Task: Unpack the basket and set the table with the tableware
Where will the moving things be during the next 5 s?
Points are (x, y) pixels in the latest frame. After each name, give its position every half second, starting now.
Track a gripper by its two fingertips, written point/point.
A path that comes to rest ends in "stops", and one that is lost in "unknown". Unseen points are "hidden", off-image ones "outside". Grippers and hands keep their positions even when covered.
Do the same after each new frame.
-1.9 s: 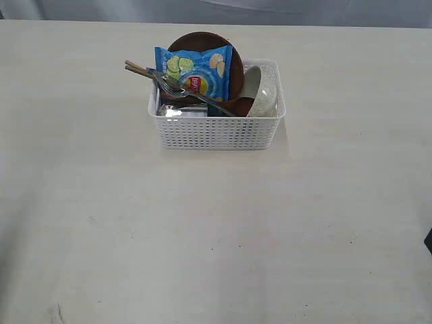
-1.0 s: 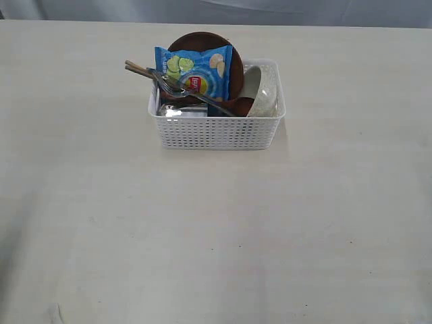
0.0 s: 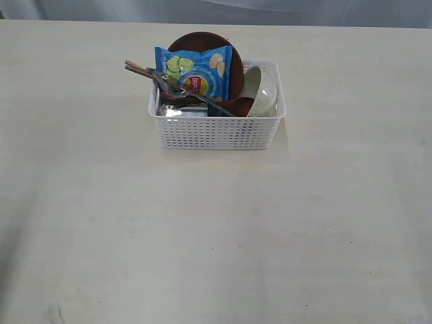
robot's right gripper: outside (295, 61)/(335, 56) (244, 85)/(277, 75) (248, 96)/(280, 84) (238, 84)/(268, 70) (179, 113)/(198, 88) (180, 109)/(189, 97) (194, 89)/(194, 89) (181, 104)/(197, 81) (188, 103)/(202, 83) (198, 96)/(198, 96)

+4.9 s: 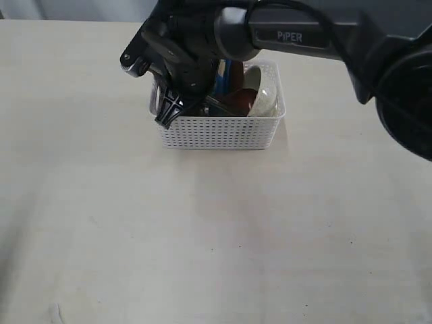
white perforated basket: (217, 105) (217, 105) (217, 105) (217, 105) (217, 105) (217, 105) (217, 105) (216, 104) (216, 103) (221, 97) (225, 93)
blue Lay's chip bag: (194, 78) (194, 78) (194, 77) (194, 77) (194, 77) (194, 77) (195, 77) (195, 75) (196, 73) (203, 67) (209, 63)
round brown plate: (203, 70) (203, 70) (203, 70) (203, 70) (203, 70) (203, 70) (203, 70) (203, 69) (203, 67) (210, 61) (215, 57)
wooden chopstick: (186, 89) (186, 89) (185, 88) (185, 88) (185, 88) (185, 88) (185, 88) (186, 88) (186, 86) (195, 78) (200, 74)
wooden chopstick: (186, 88) (185, 88) (184, 88) (184, 88) (184, 88) (184, 88) (185, 88) (185, 87) (186, 85) (194, 78) (199, 74)
metal fork: (194, 97) (194, 97) (194, 97) (194, 97) (194, 97) (194, 97) (194, 97) (193, 96) (193, 94) (201, 87) (205, 83)
metal knife: (192, 92) (192, 93) (192, 94) (192, 94) (192, 94) (192, 94) (192, 94) (192, 93) (192, 91) (198, 84) (203, 79)
brown wooden spoon: (216, 101) (216, 102) (215, 103) (215, 103) (215, 103) (215, 103) (215, 102) (214, 102) (213, 101) (218, 95) (221, 92)
pale speckled bowl: (259, 93) (259, 93) (259, 93) (259, 93) (259, 93) (259, 93) (259, 93) (258, 92) (257, 91) (262, 86) (265, 82)
steel cup: (184, 113) (184, 113) (184, 113) (184, 113) (184, 113) (184, 113) (184, 113) (183, 112) (184, 111) (190, 102) (194, 97)
robot's right gripper: (197, 97)/(198, 97) (199, 76)/(199, 76) (181, 105)/(205, 85) (187, 110)/(206, 91) (205, 94)/(205, 94) (190, 103)/(201, 91) (186, 102)/(204, 83) (213, 94)/(213, 94) (183, 103)/(202, 83) (192, 98)/(205, 85) (199, 89)/(199, 89)

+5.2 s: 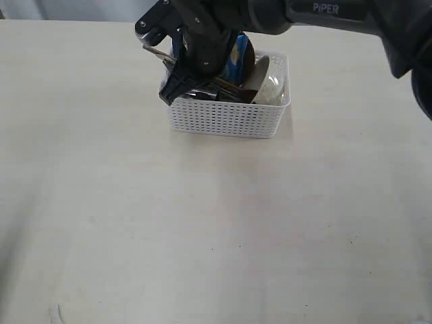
blue Lay's chip bag: (209, 63) (209, 63) (209, 63) (209, 63) (209, 63) (209, 63) (209, 62) (209, 38) (216, 24) (323, 3) (390, 67)
round brown plate: (215, 57) (215, 57) (215, 57) (215, 57) (215, 57) (215, 57) (213, 59) (218, 29) (225, 14) (334, 1) (398, 78)
wooden chopstick: (200, 74) (200, 74) (200, 73) (200, 73) (200, 73) (200, 73) (200, 76) (201, 85) stops
robot's right gripper: (201, 81)/(201, 81) (184, 79)/(204, 60) (207, 100)/(226, 78) (203, 86)/(223, 65) (228, 55)/(250, 28) (225, 62)/(241, 32) (234, 52)/(239, 41) (239, 16)/(243, 7) outside outside outside

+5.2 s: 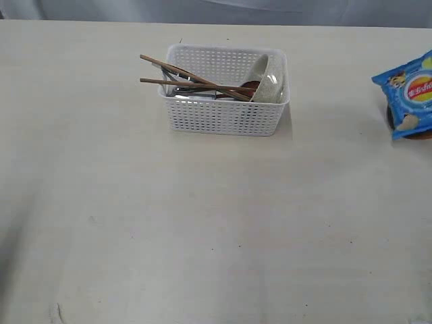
blue Lay's chip bag: (417, 92) (417, 94) (417, 95) (417, 95) (420, 93) (403, 93) (396, 98) (405, 102) (414, 105) (370, 97) (340, 94)
round brown plate: (424, 109) (412, 110) (404, 111) (404, 111) (404, 111) (402, 110) (401, 110) (401, 110) (401, 110) (359, 103) (330, 99)
robot's right gripper: outside (411, 134)/(427, 144) (408, 126)/outside outside (425, 111)/outside (413, 109)/(414, 109) (420, 110)/(428, 113) outside outside (375, 113)/(378, 114) (383, 70)/(407, 72)

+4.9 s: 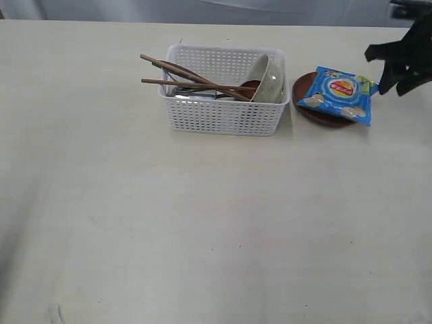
wooden chopstick: (201, 85) (201, 85) (201, 85) (201, 85) (202, 82) (203, 79) (203, 80) (203, 80) (201, 80) (198, 80) (213, 58)
wooden chopstick: (197, 79) (197, 79) (197, 79) (197, 79) (200, 76) (203, 71) (203, 70) (203, 70) (205, 70) stops
metal knife: (200, 82) (200, 82) (200, 82) (200, 82) (202, 80) (204, 76) stops
robot's right gripper: (378, 92)/(397, 93) (291, 13)/(313, 4) (193, 83)/(209, 57) (196, 95)/(212, 70) (200, 97)/(215, 73) (210, 83)/(210, 83) (209, 69)/(213, 64) (196, 90)/(210, 71) (176, 91)/(186, 75) (184, 83)/(185, 80) (183, 42)/(185, 39)

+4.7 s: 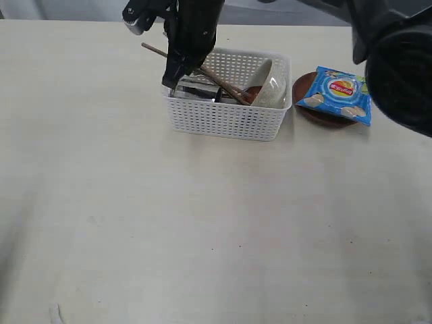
wooden chopstick: (197, 70) (223, 50) (259, 28) (332, 32) (387, 151) (374, 172) (360, 182) (353, 191) stops
robot's right gripper: (184, 72)/(186, 69) (198, 32)/(200, 28) outside outside (373, 147)/(376, 144) (360, 171)/(362, 168) (343, 160)/(356, 145) (236, 32)/(263, 21) (190, 66)/(213, 51) (194, 72)/(213, 59) (198, 73)/(209, 66)

